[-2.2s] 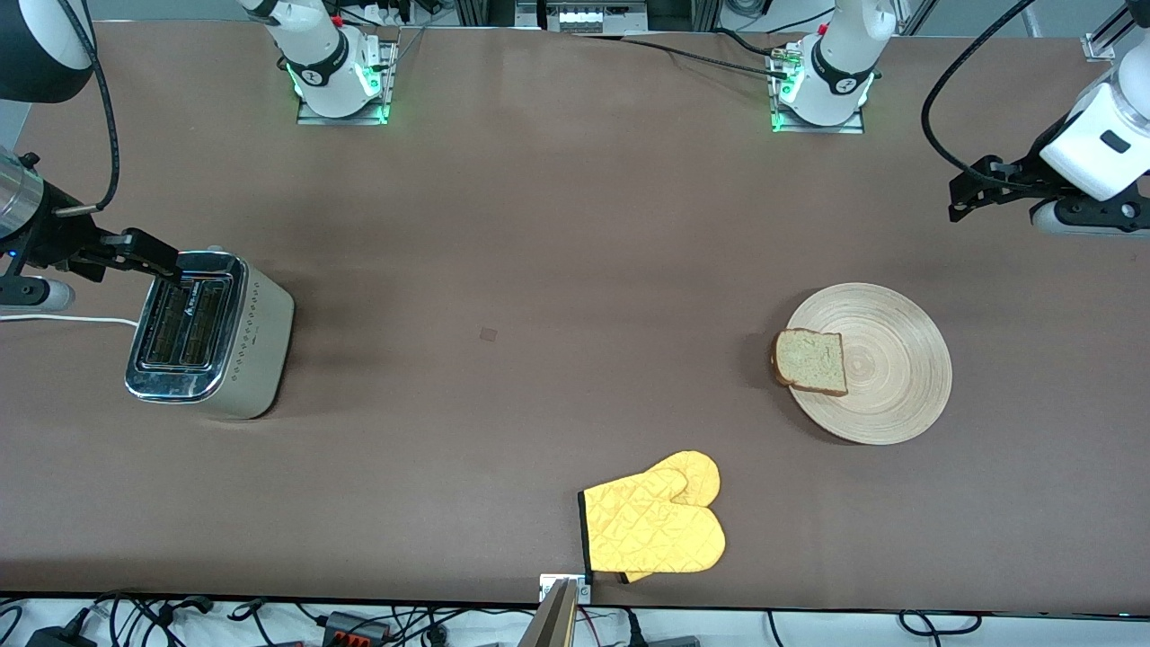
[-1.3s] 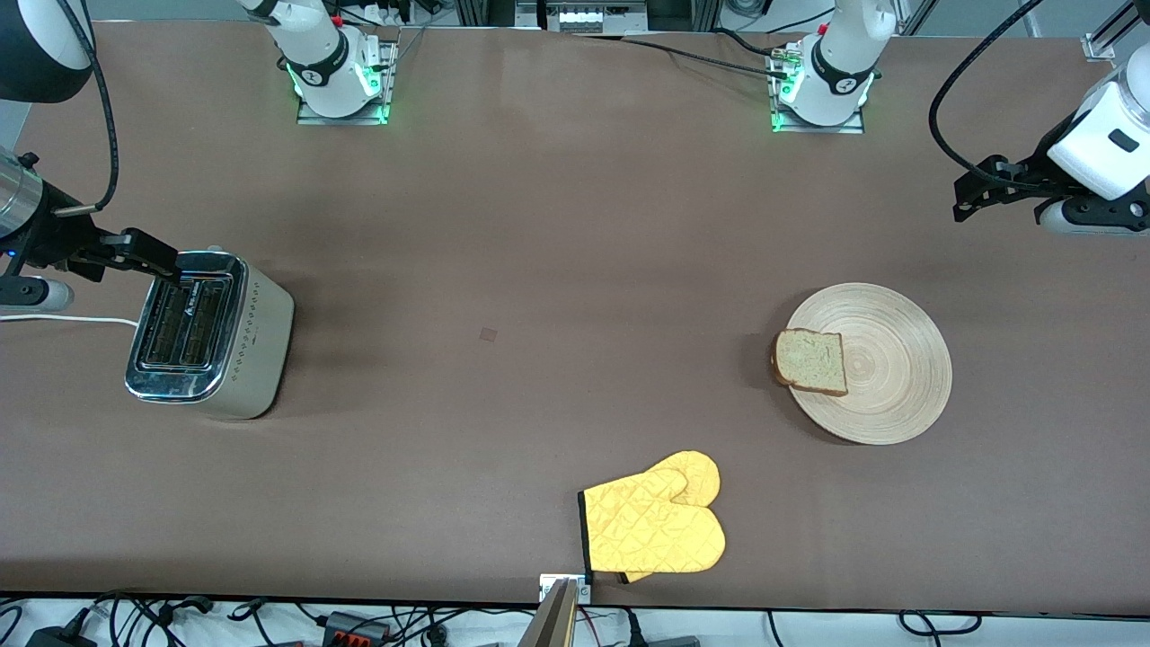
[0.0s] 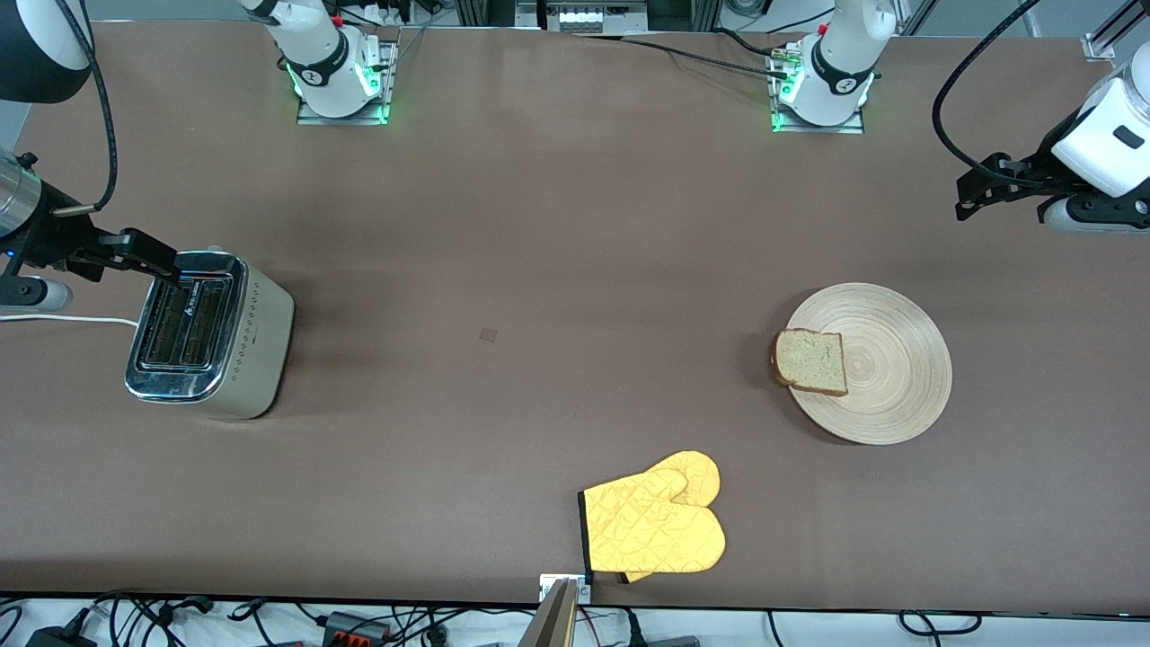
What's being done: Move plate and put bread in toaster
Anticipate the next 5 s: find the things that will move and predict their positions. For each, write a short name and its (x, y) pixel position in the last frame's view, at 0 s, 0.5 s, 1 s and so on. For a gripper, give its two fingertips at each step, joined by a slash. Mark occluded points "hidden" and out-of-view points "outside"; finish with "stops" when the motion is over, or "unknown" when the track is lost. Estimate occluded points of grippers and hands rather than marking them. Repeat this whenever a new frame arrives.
robot's left gripper: (962, 213)/(1036, 216) (960, 215)/(1034, 218) (960, 215)/(1034, 218) (960, 215)/(1034, 218) (961, 215)/(1035, 217) (962, 216)/(1036, 218) (959, 215)/(1032, 217) (979, 225)/(1044, 222) (1025, 292)/(1059, 297) (975, 335)/(986, 343) (931, 352)/(936, 356)

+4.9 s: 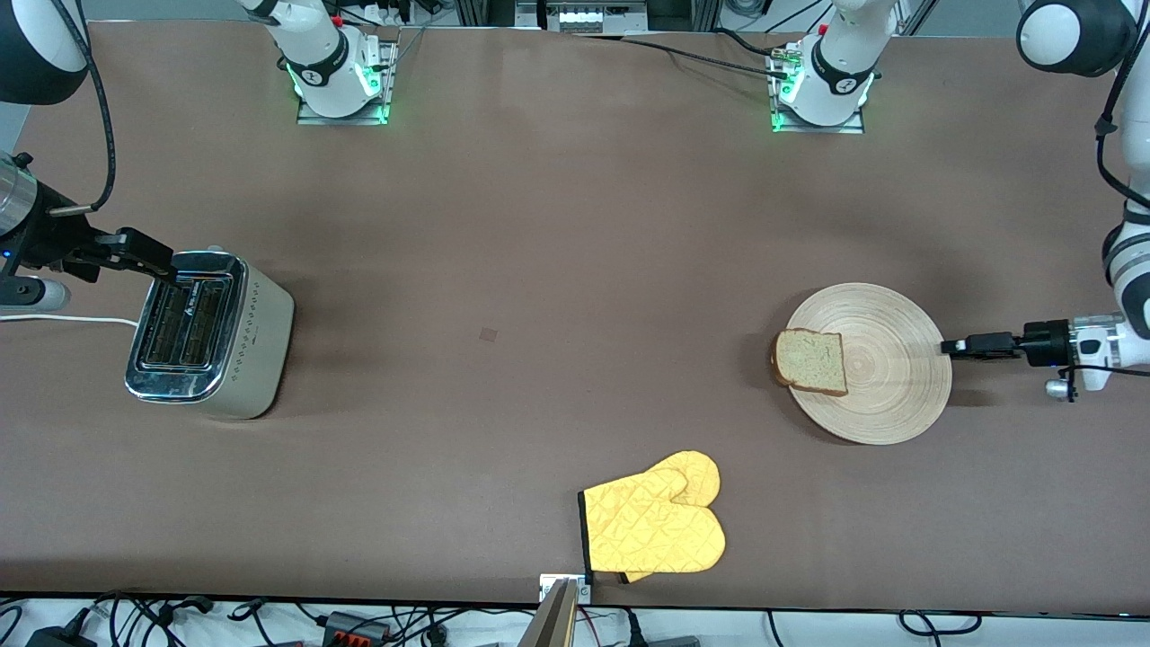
round wooden plate: (870, 363) (869, 363) (839, 354) (704, 344) (608, 337) (571, 333) (561, 332) stops
slice of bread: (810, 361) (810, 361) (778, 346) (648, 325) (555, 322) (520, 322) (511, 322) stops
robot's left gripper: (940, 349)/(947, 354) (922, 354)/(923, 354) (901, 346)/(902, 347) (765, 354)/(765, 356) (658, 337)/(659, 339) (617, 331)/(619, 332) (649, 333)/(661, 347) (779, 320)/(799, 351) (883, 299)/(935, 327) (965, 240)/(1042, 248) (971, 216)/(1045, 218)
robot's right gripper: (100, 276)/(171, 278) (100, 276)/(171, 278) (100, 276)/(170, 278) (100, 276)/(170, 278) (101, 277)/(171, 280) (106, 277)/(175, 280) (160, 291)/(220, 292) (251, 311)/(294, 312) (341, 331)/(378, 335) (381, 312)/(416, 315) (405, 311)/(434, 307)

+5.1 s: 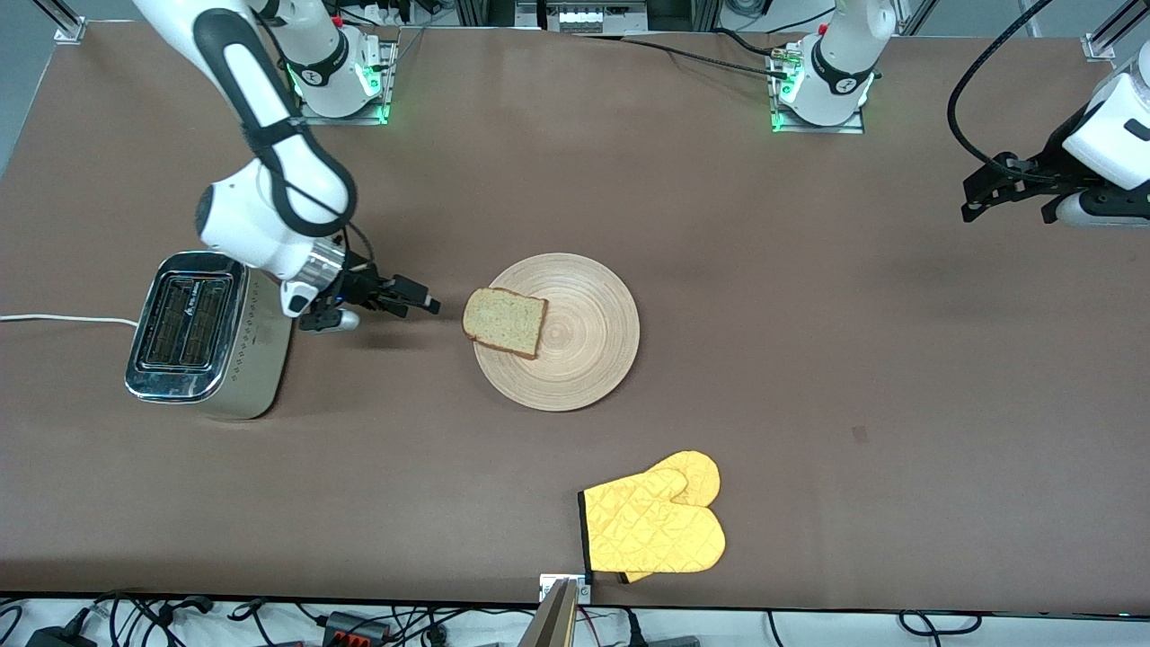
slice of bread: (507, 322) (507, 322) (507, 322) (507, 322) (508, 326) (509, 330) (501, 335) (445, 349) (358, 330) (212, 301) (153, 310)
robot's right gripper: (408, 313)/(438, 309) (427, 314)/(459, 310) (439, 315)/(471, 311) (454, 314)/(479, 313) (467, 312)/(486, 312) (478, 314)/(483, 314) (475, 327)/(478, 327) (422, 356)/(425, 355) (315, 325)/(320, 324) (164, 293)/(171, 292) (123, 309)/(130, 308)

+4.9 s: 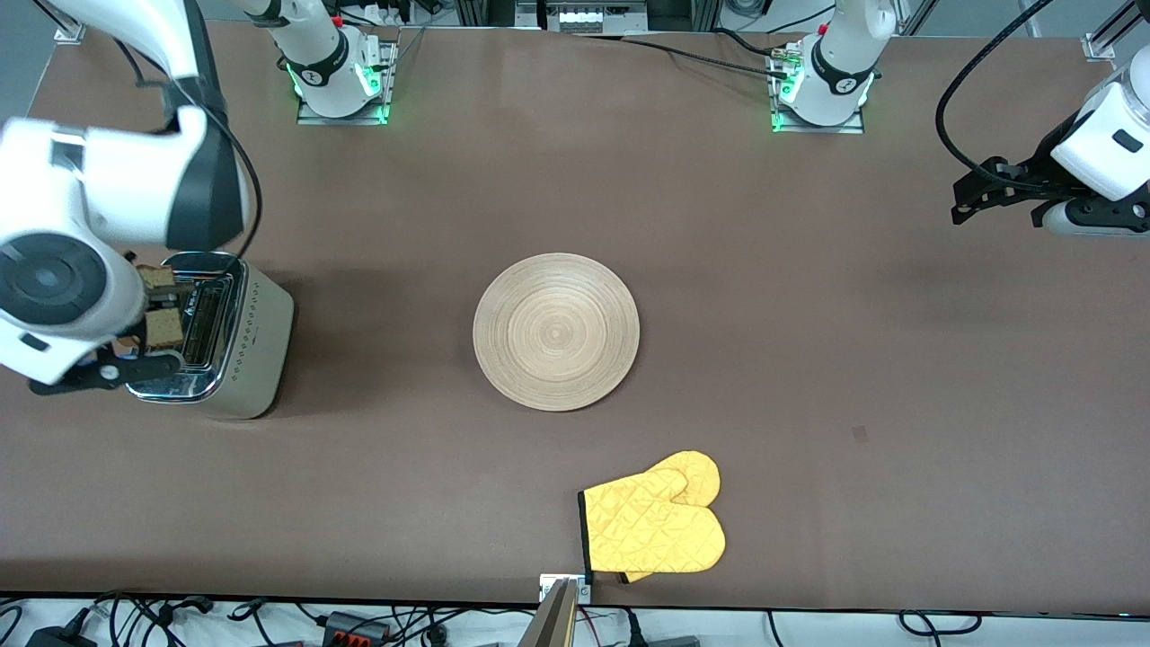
slice of bread: (151, 309) (165, 319) (188, 326) (196, 329) stops
robot's right gripper: (120, 306)/(127, 305) (127, 323)/(134, 322) (161, 333)/(167, 333) (169, 345)/(175, 345) (160, 356)/(194, 353) (134, 349)/(206, 344) (117, 329)/(190, 327) (120, 338)/(183, 343) (109, 327)/(173, 332) (78, 313)/(146, 319) (94, 267)/(161, 272)

